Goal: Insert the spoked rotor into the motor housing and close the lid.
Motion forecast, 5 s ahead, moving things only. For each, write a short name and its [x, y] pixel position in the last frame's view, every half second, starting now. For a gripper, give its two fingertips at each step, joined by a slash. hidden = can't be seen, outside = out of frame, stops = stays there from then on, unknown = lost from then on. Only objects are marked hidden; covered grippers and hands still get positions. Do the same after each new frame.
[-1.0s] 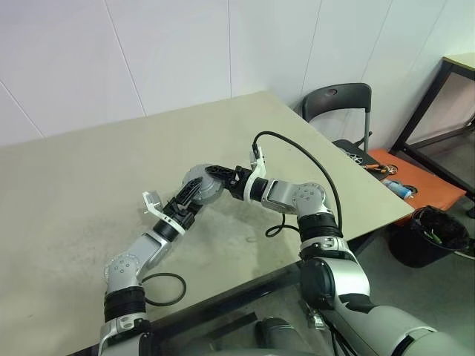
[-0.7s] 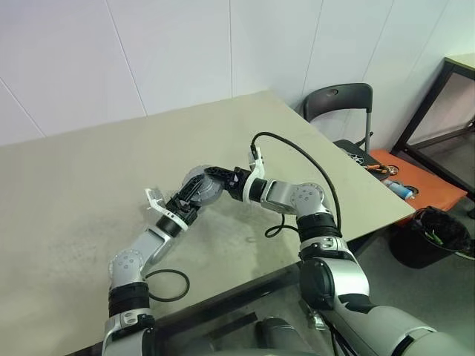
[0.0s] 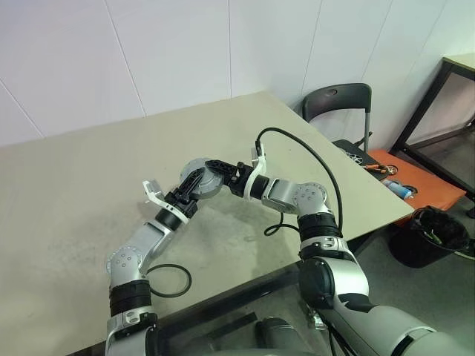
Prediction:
round gray motor housing with lid: [202, 179] [202, 174] [199, 173] [170, 167] [112, 177] [99, 196] [100, 210] [92, 217] stops
left gripper: [203, 168]/[204, 187] [205, 164]/[205, 182] [202, 164]/[202, 180] [172, 156]/[174, 173] [118, 167]/[121, 183] [107, 187]/[109, 202] [110, 202]/[110, 217] [88, 210]/[81, 228] [34, 201]/[23, 214] [139, 185]/[120, 175] [177, 191]/[162, 175]
right gripper: [206, 163]/[209, 177] [205, 158]/[208, 173] [206, 160]/[211, 175] [207, 164]/[217, 177] [207, 169]/[218, 181] [211, 176]/[222, 188] [212, 181]/[224, 193] [212, 185]/[224, 196] [216, 181]/[228, 191] [237, 163]/[244, 170] [232, 172]/[244, 166]

